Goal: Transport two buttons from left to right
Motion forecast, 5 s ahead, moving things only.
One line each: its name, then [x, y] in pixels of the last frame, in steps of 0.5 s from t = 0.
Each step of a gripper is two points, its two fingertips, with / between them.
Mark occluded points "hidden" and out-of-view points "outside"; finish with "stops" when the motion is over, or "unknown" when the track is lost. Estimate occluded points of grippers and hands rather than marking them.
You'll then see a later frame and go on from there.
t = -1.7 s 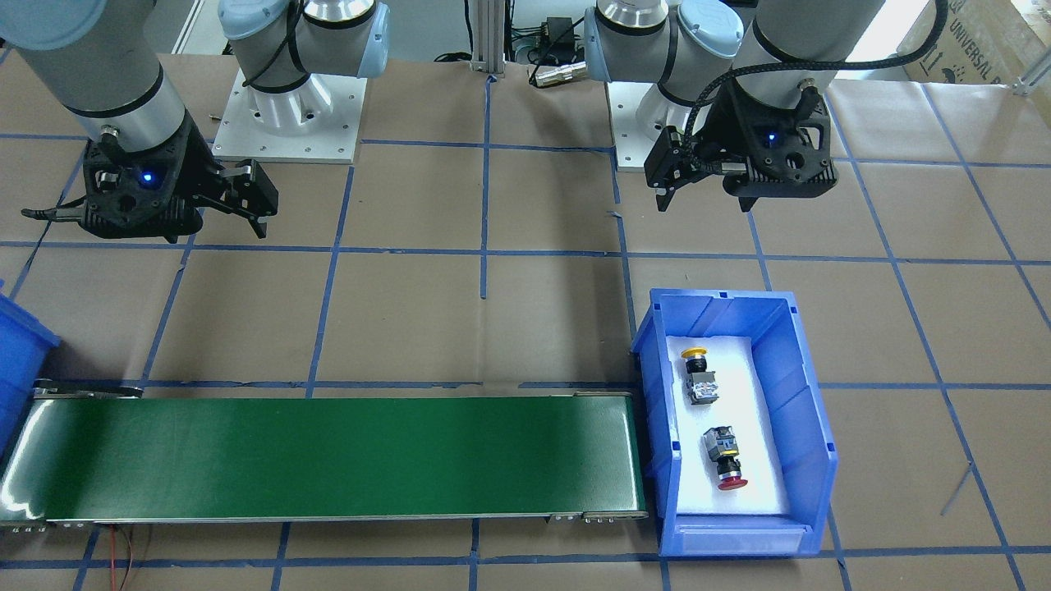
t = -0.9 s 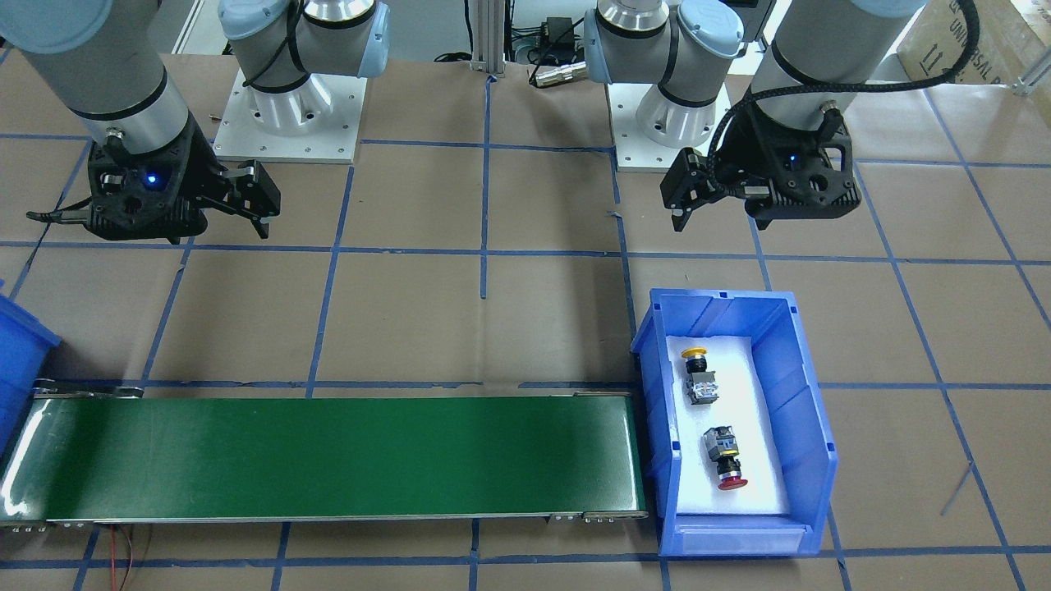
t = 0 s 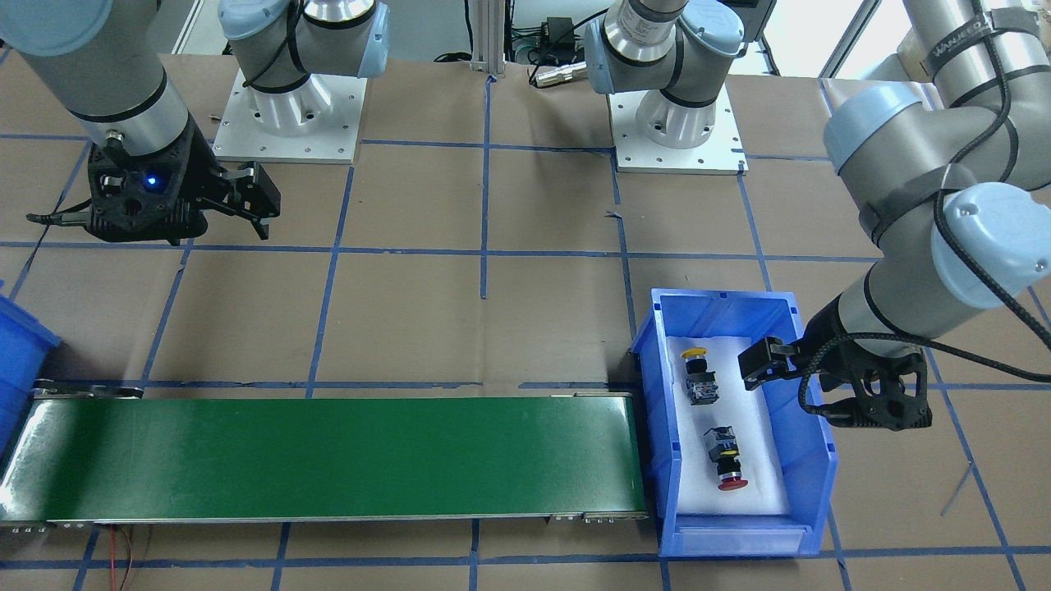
red-capped push button: [724, 456] [724, 456] [724, 456] [724, 456] [724, 456] [724, 456] [724, 456] [724, 456] [724, 455] [727, 450] [741, 428]
robot's left gripper: [817, 383]/[748, 382] [793, 400]/[730, 399] [796, 423]/[732, 424] [788, 430]/[725, 431] [775, 443]/[713, 446] [754, 457]/[694, 462] [750, 456]/[692, 462] [748, 455]/[691, 462] [732, 450]/[699, 454] [732, 440]/[712, 442] [749, 417]/[727, 420]

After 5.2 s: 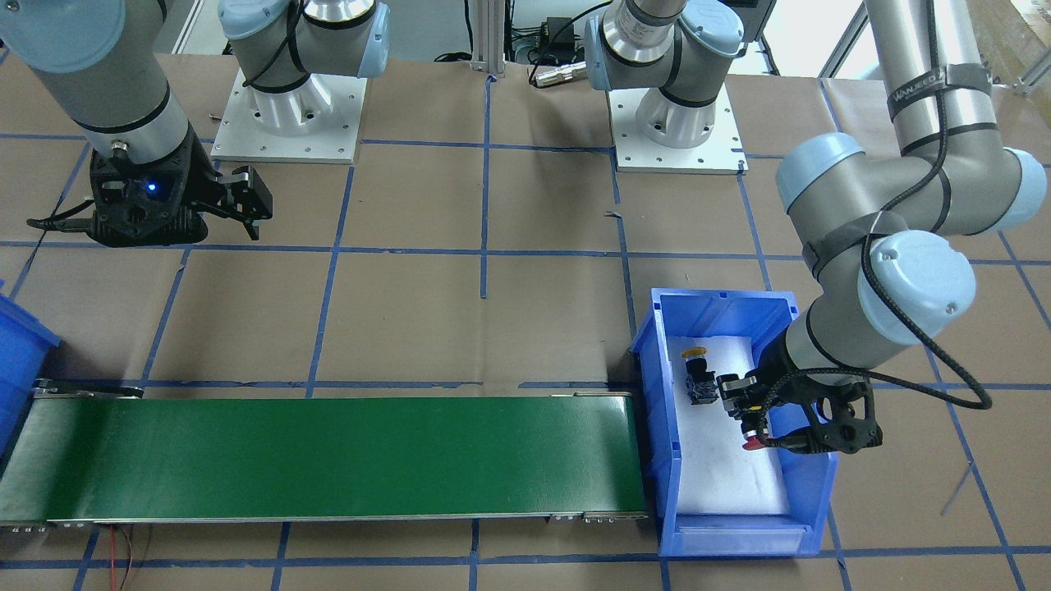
red-capped push button: [747, 417] [694, 425] [642, 432] [607, 442] [596, 453] [586, 454] [579, 451] [574, 448] [564, 447] [555, 447] [546, 447]
robot's left gripper: [752, 406]/[730, 408] [726, 383]/[701, 385] [653, 403]/[628, 405] [611, 428]/[587, 431] [603, 446]/[580, 448] [598, 444]/[574, 446] [592, 439]/[568, 440] [590, 435]/[565, 437] [613, 427]/[549, 428] [650, 401]/[578, 403] [737, 392]/[666, 396]

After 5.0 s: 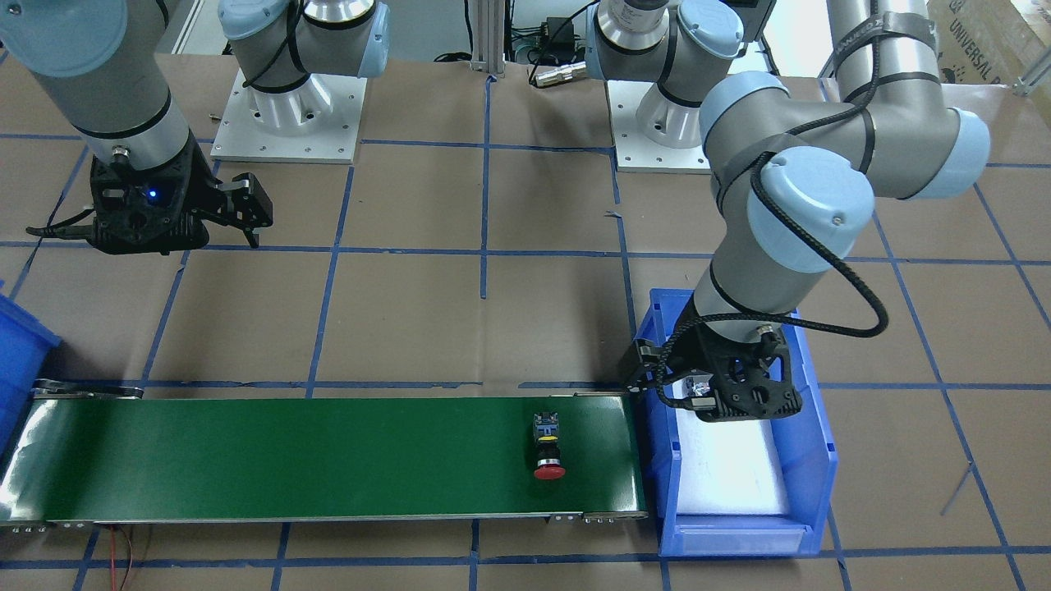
red-capped push button: [547, 447] [536, 447] [525, 447] [513, 447] [501, 447] [490, 448] [479, 448] [469, 448] [460, 448] [449, 448] [438, 448]
yellow-capped push button: [700, 376] [700, 376] [700, 376] [700, 376] [700, 376] [701, 377] [708, 377] [725, 370] [727, 350] [698, 355] [639, 387]
robot's left gripper: [731, 392]/[660, 396] [774, 391]/[707, 395] [768, 395]/[706, 400] [747, 394]/[689, 398] [735, 389]/[679, 393] [723, 389]/[684, 392] [722, 394]/[697, 395] [745, 391]/[718, 393] [752, 367]/[723, 370] [707, 350]/[675, 352] [627, 387]/[596, 390]

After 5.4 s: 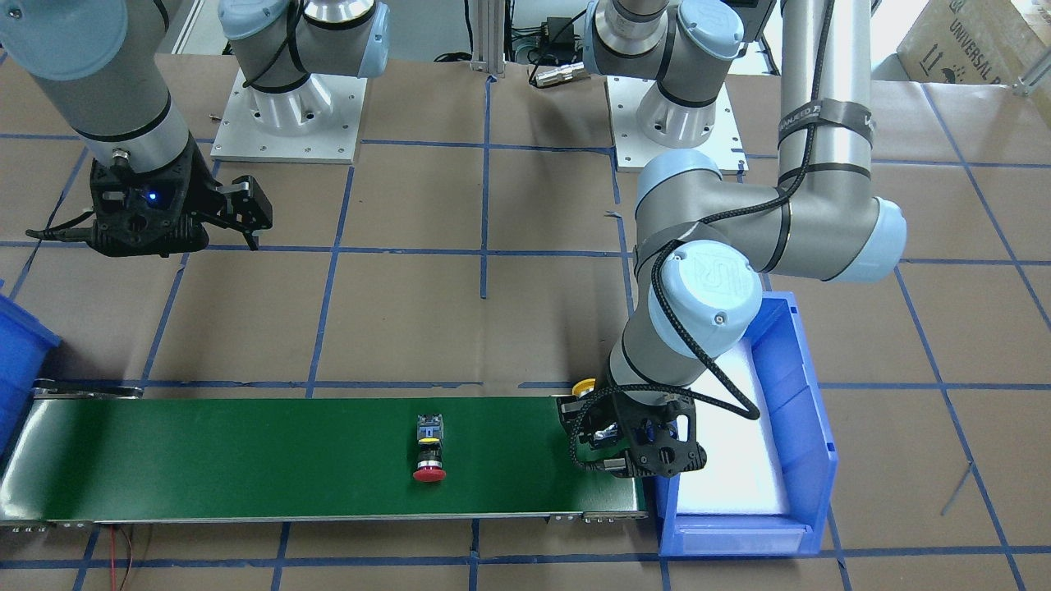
red-capped push button: [429, 448] [418, 449] [408, 450] [398, 450] [388, 450] [377, 451] [364, 451] [355, 451] [346, 451] [339, 451] [241, 401]
yellow-capped push button: [593, 412] [599, 425] [602, 434] [599, 435] [597, 436] [590, 437] [581, 437] [571, 437] [562, 437] [552, 437] [543, 437]
robot's left gripper: [613, 431]/[583, 434] [615, 450]/[585, 452] [625, 455]/[595, 455] [622, 457]/[592, 457] [620, 455]/[590, 455] [649, 440]/[579, 440] [684, 357]/[609, 353] [742, 248]/[665, 247] [754, 226]/[676, 223] stops
robot's right gripper: [253, 245]/[172, 250] [256, 264]/[171, 266] [336, 317]/[253, 318] [356, 368]/[278, 369] [367, 401]/[293, 400] [372, 417]/[302, 414] [372, 424]/[302, 420] [373, 430]/[304, 428] [375, 434]/[308, 431] [358, 434]/[327, 433] [321, 399]/[294, 400]

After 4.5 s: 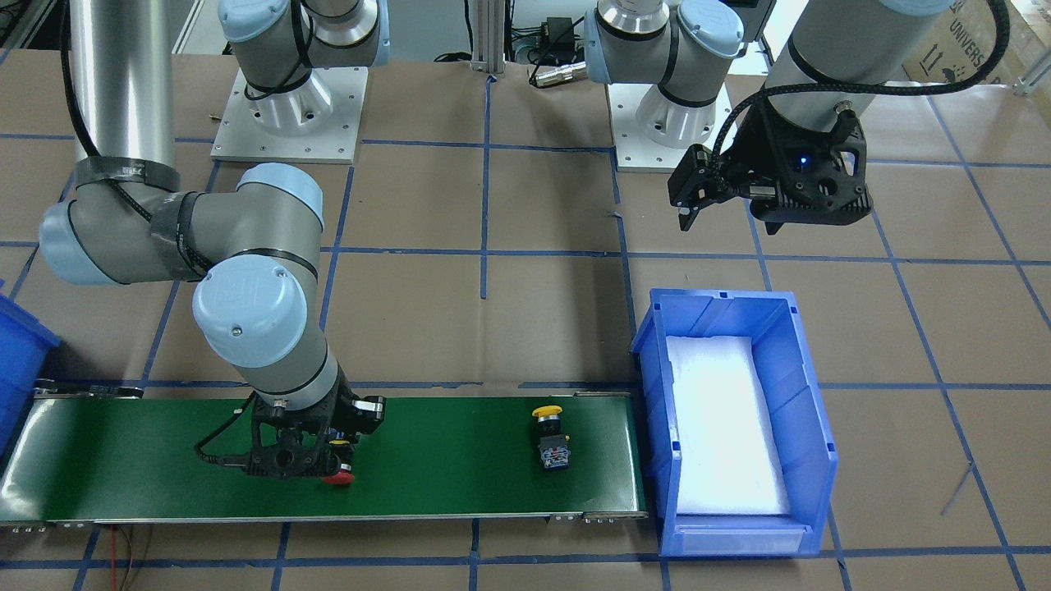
red-capped push button: [338, 451] [233, 396] [159, 358] hidden hidden hidden hidden hidden hidden hidden hidden
yellow-capped push button: [552, 437] [542, 437] [533, 437] [523, 437] [514, 437] [505, 438] [496, 438] [487, 438] [478, 438] [469, 438] [459, 439]
robot's right gripper: [356, 433]/[327, 433] [314, 394]/[286, 395] [64, 318]/[29, 320] outside outside outside outside outside outside outside [116, 325]/[18, 327]

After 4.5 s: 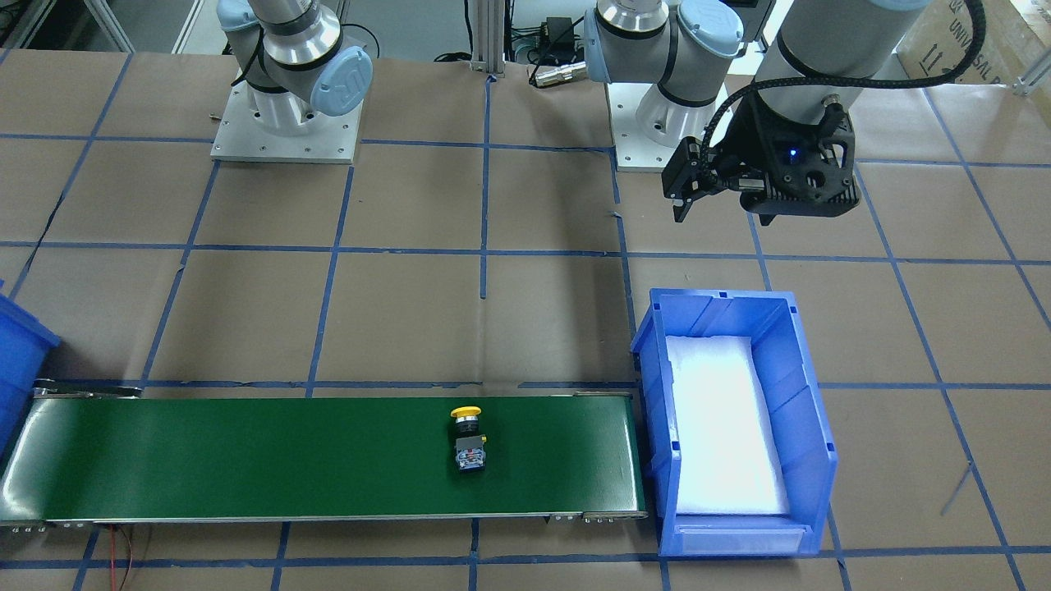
yellow-capped push button: [468, 438] [458, 439] [449, 440] [438, 440] [425, 440] [414, 440] [403, 440] [392, 440] [381, 441] [370, 441] [360, 442]
robot's right gripper: outside [134, 325]/[38, 329] [265, 326]/[181, 329] [297, 326]/[213, 326] [296, 326]/[211, 325] [294, 315]/[210, 311] [286, 302]/[203, 291] [307, 357]/[229, 350] [328, 400]/[255, 393] [355, 417]/[285, 410] [368, 425]/[299, 417]

